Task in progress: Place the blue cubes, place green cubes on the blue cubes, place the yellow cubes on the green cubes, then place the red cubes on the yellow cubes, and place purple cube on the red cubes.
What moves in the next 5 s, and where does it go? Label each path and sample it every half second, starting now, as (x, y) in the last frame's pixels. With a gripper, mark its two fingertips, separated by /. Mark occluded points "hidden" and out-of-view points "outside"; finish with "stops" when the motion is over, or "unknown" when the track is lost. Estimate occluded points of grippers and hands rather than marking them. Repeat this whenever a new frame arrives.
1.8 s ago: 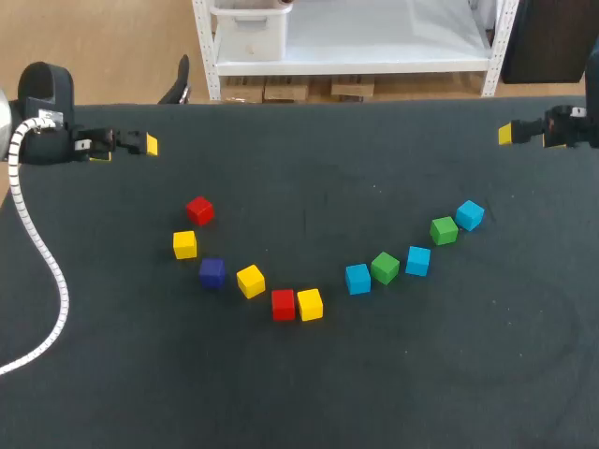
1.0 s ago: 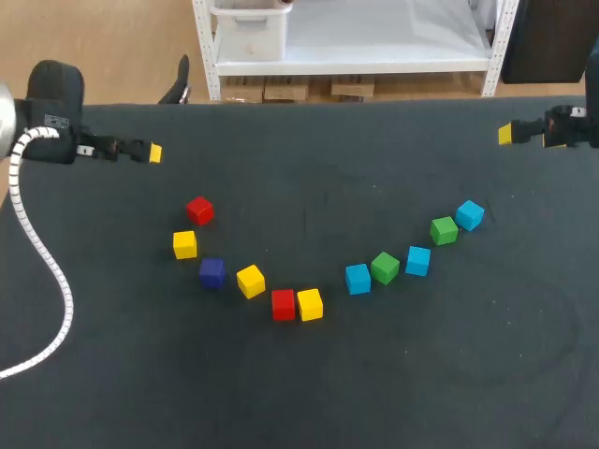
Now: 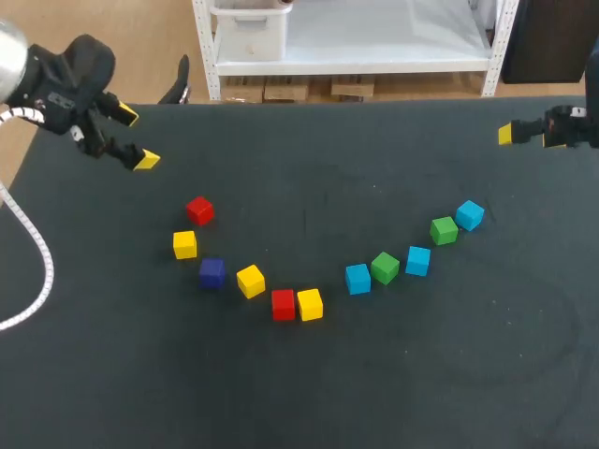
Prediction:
robot's left gripper: (133, 121)/(152, 160) (147, 116)/(146, 165) (158, 120)/(133, 168) (144, 127)/(116, 168) (142, 126)/(116, 165) (139, 132)/(115, 174) (137, 132)/(115, 178) stops
robot's right gripper: (503, 140)/(545, 143) (503, 140)/(545, 143) (503, 140)/(545, 143) (503, 140)/(545, 143) (503, 140)/(545, 143) (503, 140)/(545, 143) (503, 138)/(544, 130) (533, 153)/(557, 122) (544, 158)/(541, 115) (508, 176)/(474, 133) (497, 197)/(440, 167)

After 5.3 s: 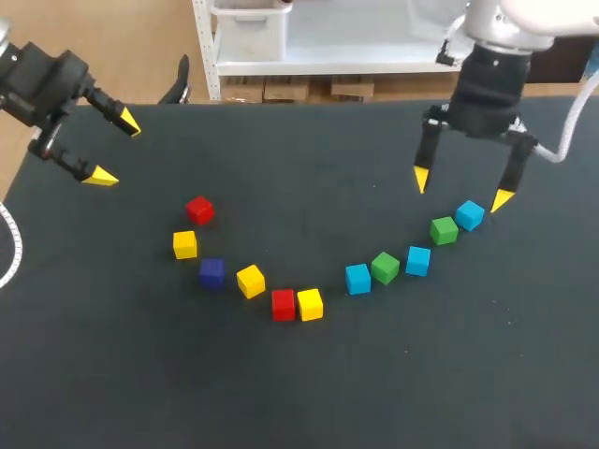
blue cube: (418, 261) (418, 261) (418, 261) (418, 261) (419, 261) (421, 255) (406, 222) (402, 207) (409, 203) (408, 203) (385, 207)
robot's right gripper: (488, 208)/(424, 189) (476, 226)/(415, 212) (463, 246)/(404, 232) (453, 259)/(396, 246) (435, 262)/(402, 255) (434, 257)/(415, 251) (417, 221)/(404, 211) (416, 209)/(411, 197) (419, 210)/(422, 201) (419, 211)/(422, 202) (390, 212)/(391, 200)

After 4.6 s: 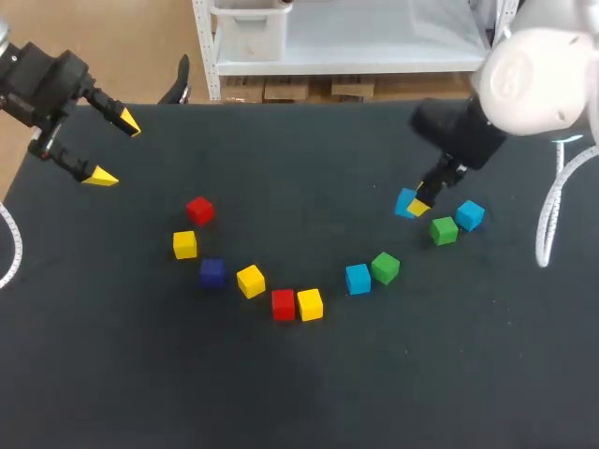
blue cube: (407, 203) (379, 208) (355, 212) (342, 217) (339, 221) stops
robot's right gripper: (415, 212)/(419, 202) (386, 212)/(387, 200) (363, 219)/(362, 206) (349, 226)/(348, 213) (346, 228)/(346, 214) (346, 229)/(345, 215) (344, 229)/(343, 215) (342, 229)/(341, 215) (342, 229)/(341, 216) (343, 232)/(341, 212) (346, 227)/(347, 189)

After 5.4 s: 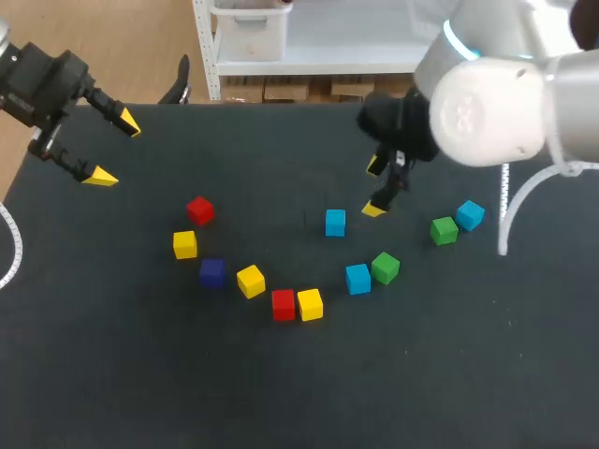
blue cube: (470, 215) (470, 215) (470, 215) (470, 215) (470, 215) (470, 215) (470, 215) (469, 215) (465, 210) (458, 195) (413, 185)
robot's right gripper: (369, 213)/(372, 175) (393, 209)/(401, 172) (442, 214)/(443, 174) (497, 216)/(476, 174) (495, 213)/(465, 178) (492, 212)/(465, 186) (486, 212)/(464, 195) (484, 218)/(461, 202) (475, 213)/(459, 204) (470, 200)/(460, 188) (418, 191)/(417, 179)

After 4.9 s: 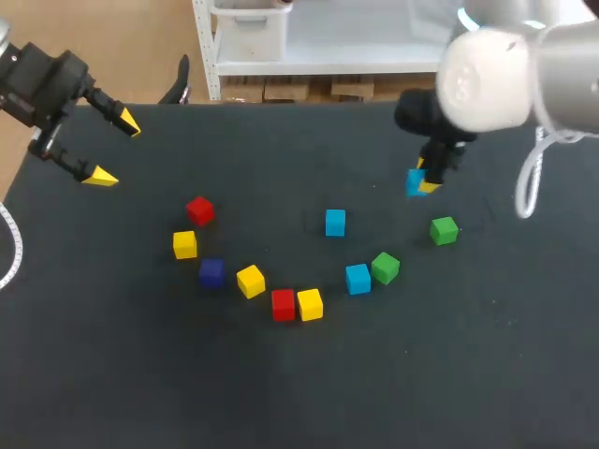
blue cube: (417, 182) (381, 199) (375, 210) (374, 216) (370, 221) (367, 223) stops
robot's right gripper: (426, 189)/(424, 176) (388, 207)/(391, 194) (382, 218)/(383, 204) (381, 225)/(382, 211) (379, 227)/(378, 213) (371, 231)/(370, 217) stops

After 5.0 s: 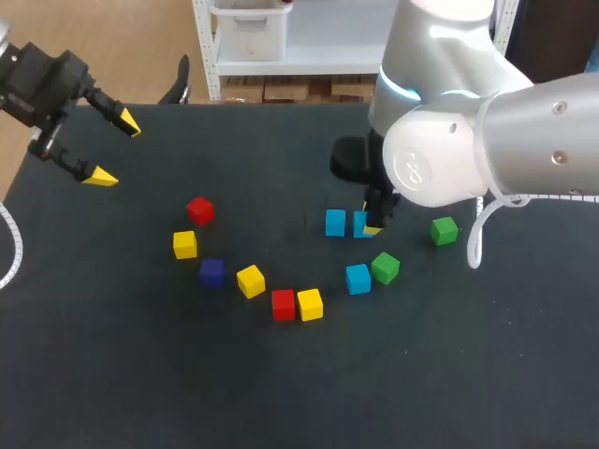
robot's left gripper: (136, 133)/(115, 179) (136, 133)/(115, 179) (136, 133)/(115, 179) (136, 133)/(115, 179) (136, 133)/(115, 179) (136, 133)/(115, 179) (136, 133)/(115, 179) (136, 133)/(115, 179) (136, 133)/(115, 179) (141, 151)/(103, 197) (194, 176)/(139, 210)
robot's right gripper: (370, 231)/(369, 218) (370, 230)/(369, 217) (371, 231)/(370, 217) (371, 233)/(370, 214) (370, 236)/(370, 199) (408, 210)/(401, 174) (478, 209)/(460, 171) (512, 211)/(496, 172) stops

